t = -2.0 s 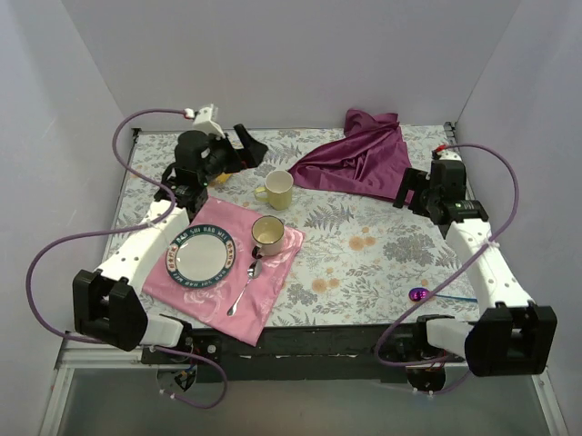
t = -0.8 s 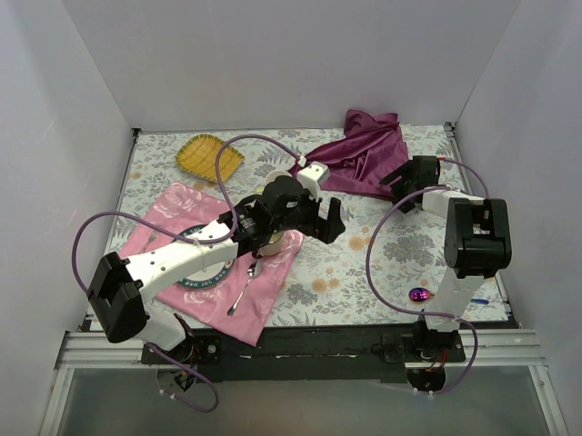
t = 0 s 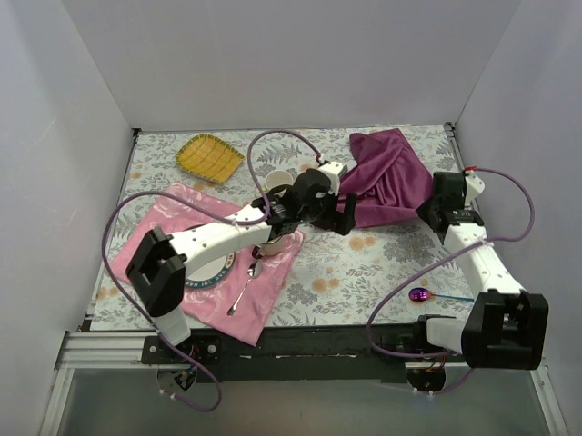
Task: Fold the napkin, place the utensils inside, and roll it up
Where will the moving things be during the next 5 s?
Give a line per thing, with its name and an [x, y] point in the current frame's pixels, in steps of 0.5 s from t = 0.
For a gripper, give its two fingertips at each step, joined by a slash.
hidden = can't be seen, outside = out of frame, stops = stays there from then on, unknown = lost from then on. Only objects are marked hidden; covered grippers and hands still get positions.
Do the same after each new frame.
purple satin napkin: [384, 183] [395, 202] [394, 205] [396, 208] [397, 209] [398, 208] [396, 207] [397, 196] [413, 190] [384, 249] [374, 259]
robot's left gripper: [327, 213]/[355, 223] [314, 233]/[335, 243] [313, 233]/[336, 242] [312, 241]/[333, 249] [320, 238]/[328, 241] [324, 240]/[326, 241] [325, 235]/[327, 236] [343, 179]/[345, 180] [323, 114]/[325, 115] [334, 147]/[336, 147] [326, 169]/[328, 168]
robot's right gripper: [427, 213]/[427, 213] [443, 236]/[443, 236] [440, 239]/[442, 240] [439, 244]/[456, 263] [451, 255]/[466, 278] [461, 247]/[473, 264] [453, 247]/[453, 247] [455, 192]/[455, 192] [552, 145]/[552, 145] [494, 176]/[494, 176] [455, 213]/[455, 213]

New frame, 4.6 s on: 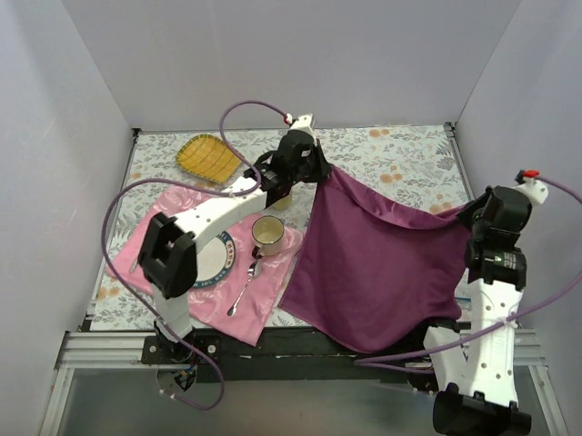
purple satin napkin: [376, 265] [373, 257] [373, 247] [376, 238] [376, 237] [378, 231] [381, 223] [385, 221] [389, 222] stops
robot's left gripper: [328, 167]/[330, 167] [326, 164]/[328, 164] [325, 165]/[326, 164] [314, 159]/[335, 155] [344, 214]/[365, 218] [322, 227]/[345, 232] [327, 228]/[350, 233] [329, 231]/[352, 235] [320, 204]/[346, 206] [291, 177]/[319, 175] [267, 170]/[296, 166]
robot's right gripper: [471, 203]/[471, 203] [449, 212]/[449, 212] [446, 198]/[446, 198] [437, 180]/[453, 194] [412, 236]/[420, 242] [410, 228]/[416, 233] [415, 210]/[422, 215] [414, 230]/[429, 238] [422, 226]/[439, 235] [346, 237]/[369, 232] [311, 289]/[322, 273]

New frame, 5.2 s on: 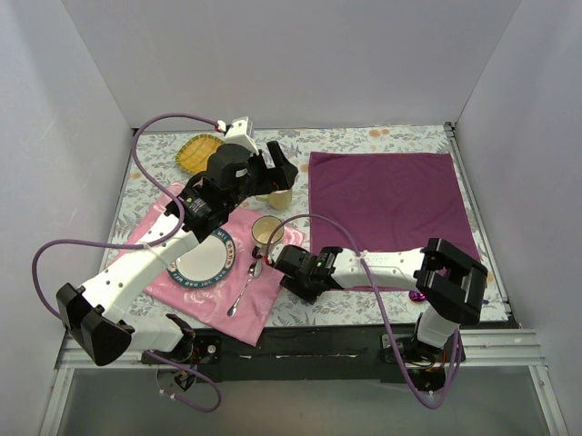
purple satin napkin: [391, 223] [391, 223] [402, 215] [410, 209] [414, 204] [415, 201] stops
robot's left gripper: [267, 172]/[296, 168] [266, 172]/[296, 168] [269, 175]/[298, 171] [273, 185]/[302, 183] [279, 193]/[307, 191] [288, 192]/[316, 189] [290, 192]/[318, 189] [292, 192]/[320, 190] stops
robot's right gripper: [309, 293]/[318, 278] [316, 280]/[316, 280] [388, 213]/[388, 213] [380, 190]/[380, 190] [402, 170]/[402, 170] [416, 153]/[416, 153] [426, 145]/[426, 145] [438, 149]/[438, 149] [445, 154]/[445, 154] stops

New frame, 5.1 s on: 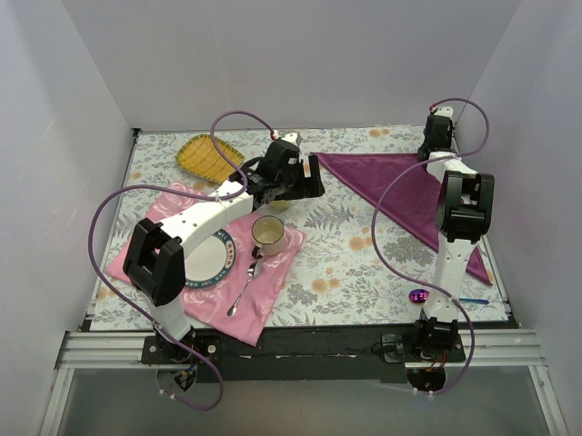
robot's left gripper: [296, 193]/[324, 190] [297, 193]/[324, 190] [297, 192]/[325, 189] [300, 193]/[327, 190] [323, 166]/[343, 162] [334, 156]/[336, 155] [329, 155]/[333, 154] [324, 115]/[332, 114] [322, 138]/[330, 136] [319, 143]/[327, 141] [336, 192]/[345, 191]
robot's right gripper: [444, 152]/[444, 152] [446, 150]/[446, 150] [447, 154]/[447, 154] [449, 151]/[452, 151] [430, 160]/[446, 161] [409, 196]/[419, 199] [358, 182]/[367, 185] [332, 151]/[337, 153] [319, 151]/[322, 153] [330, 159]/[337, 163] [431, 234]/[437, 239]

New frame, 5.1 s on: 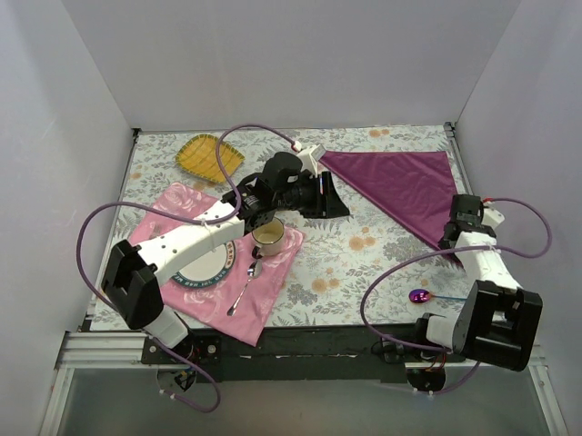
iridescent purple spoon: [444, 297] [444, 297] [444, 297] [444, 297] [444, 297] [444, 297] [444, 297] [443, 297] [442, 296] [440, 284] [393, 227]
robot's left gripper: [337, 210]/[348, 210] [321, 210]/[341, 211] [316, 207]/[343, 210] [314, 203]/[343, 207] [302, 192]/[333, 195] [301, 192]/[331, 194] [302, 196]/[330, 198] [302, 196]/[330, 198] [303, 196]/[330, 198] [306, 199]/[333, 200] [314, 204]/[333, 199]
robot's right gripper: [452, 252]/[456, 256] [479, 267]/[481, 269] [473, 271]/[477, 275] [476, 273]/[482, 279] [434, 222]/[450, 229] [415, 238]/[441, 256] [451, 281]/[464, 308] [448, 291]/[456, 307] [449, 296]/[449, 296] [445, 294]/[445, 294] [403, 218]/[403, 218]

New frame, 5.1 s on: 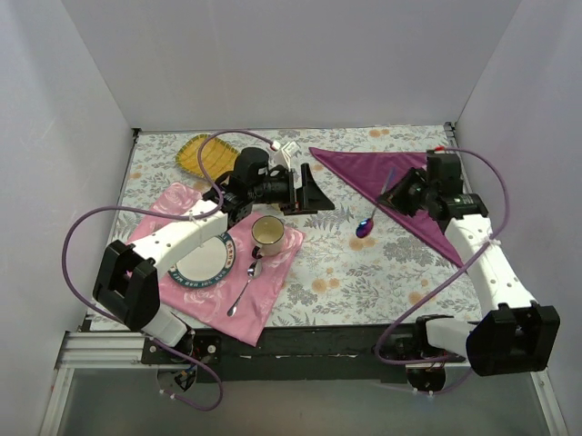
iridescent purple spoon: [376, 208] [333, 196] [329, 200] [315, 200] [316, 208] [317, 216] [322, 224] [330, 231] [322, 246] [323, 246] [326, 242]
robot's left gripper: [317, 210]/[334, 206] [315, 226]/[328, 226] [327, 225]/[329, 225] [313, 218]/[314, 217] [314, 222]/[314, 220] [314, 222]/[315, 220] [309, 217]/[319, 203] [294, 204]/[309, 220] [305, 209]/[318, 229] [318, 220]/[321, 225] [315, 202]/[317, 203]
robot's right gripper: [378, 198]/[378, 198] [333, 189]/[333, 189] [333, 192]/[335, 193] [339, 223]/[363, 206] [318, 214]/[332, 190] [318, 207]/[318, 207] [321, 223]/[321, 223] [329, 233]/[329, 233] [319, 256]/[319, 256] [318, 260]/[318, 260] [314, 251]/[328, 242]

